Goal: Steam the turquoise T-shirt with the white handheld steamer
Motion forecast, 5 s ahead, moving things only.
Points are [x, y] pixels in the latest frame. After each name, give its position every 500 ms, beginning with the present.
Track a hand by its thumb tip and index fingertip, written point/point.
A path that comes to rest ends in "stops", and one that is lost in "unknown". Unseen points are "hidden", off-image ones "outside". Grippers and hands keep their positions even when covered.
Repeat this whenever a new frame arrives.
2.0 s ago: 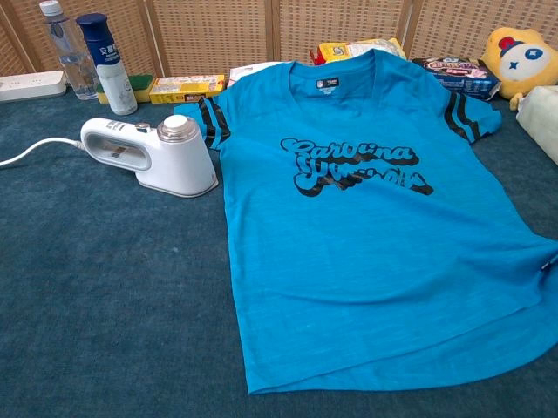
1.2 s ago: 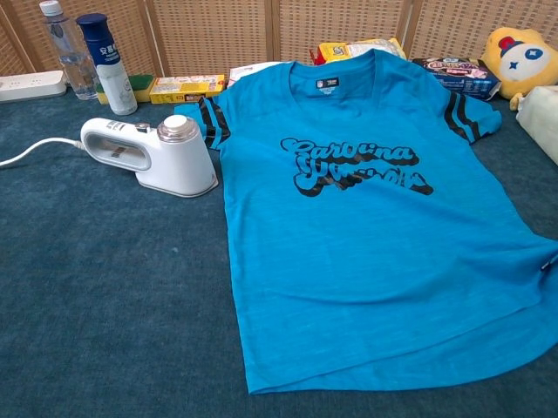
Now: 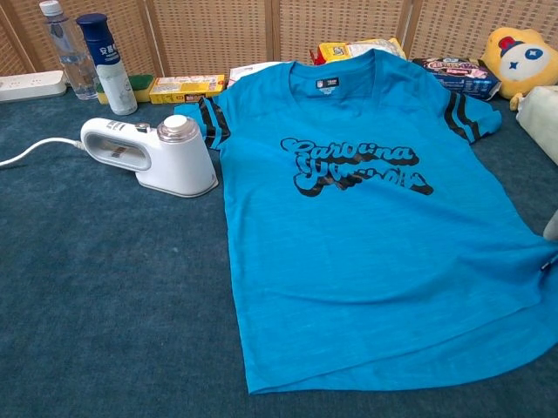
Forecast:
left robot hand: outside outside outside outside outside outside outside outside [17, 157]/[60, 85] [78, 145]/[118, 76] [118, 149]/[151, 89]
right robot hand: [556, 283]/[548, 237] [550, 290]/[525, 252] [556, 280]/[551, 267] [556, 275]/[556, 265] [556, 270]/[556, 258] [553, 272]/[556, 259] [541, 264]/[555, 253] [538, 265]/[555, 254] [545, 261]/[556, 249] [550, 255]/[556, 242] [556, 244]/[556, 231]

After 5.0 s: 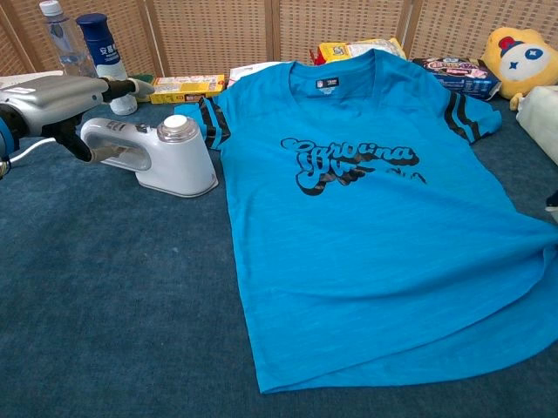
white handheld steamer: [157, 156] [157, 156] [160, 155] [159, 155] [158, 148] [166, 127] [242, 146] [304, 176] [328, 213] [335, 234] [312, 208]
left robot hand: [120, 150]/[153, 90] [131, 151]/[167, 91] [145, 150]/[187, 92] [143, 153]/[161, 125] [141, 148]/[157, 119] [146, 131]/[160, 98] [219, 141]/[241, 108] [283, 165]/[305, 137] [307, 197]/[333, 172] [310, 214]/[339, 191] [286, 196]/[313, 171]
right robot hand: [556, 243]/[556, 231] outside outside outside outside outside outside outside [556, 262]/[556, 243] stops

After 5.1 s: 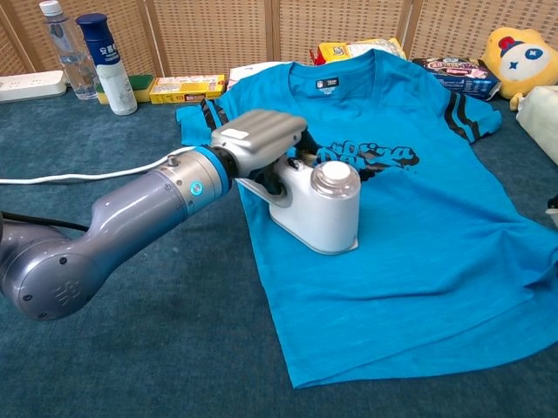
white handheld steamer: [306, 201] [310, 195] [360, 219] [403, 244] [379, 251] [317, 230] [295, 205] [321, 201] [359, 212] [291, 168] [197, 148]
left robot hand: [281, 191]/[306, 165] [287, 186]/[310, 161] [336, 206]/[358, 181] [375, 228]/[398, 201] [351, 234]/[378, 207] [292, 216]/[319, 191] [273, 194]/[298, 169] [299, 191]/[322, 166] [336, 200]/[358, 175] [270, 160]/[289, 129] [178, 144]/[194, 114]

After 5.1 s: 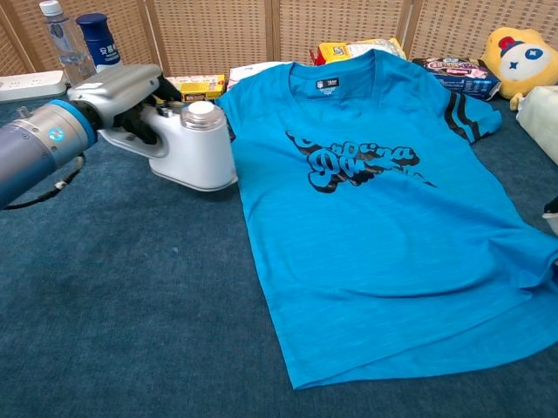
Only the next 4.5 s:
white handheld steamer: [178, 145] [162, 149] [169, 151] stops
left robot hand: [159, 141]/[174, 111] [146, 148]/[160, 120] [152, 153]/[172, 118] [149, 153]/[179, 97] [144, 152]/[171, 77] [139, 151]/[161, 71] [79, 132]/[99, 33] outside outside outside
right robot hand: [555, 262]/[556, 244] [554, 259]/[556, 241] [555, 257]/[556, 240] [552, 255]/[556, 239] [547, 255]/[556, 241] [545, 258]/[556, 245] [551, 228]/[510, 213] [551, 206]/[534, 181] outside outside

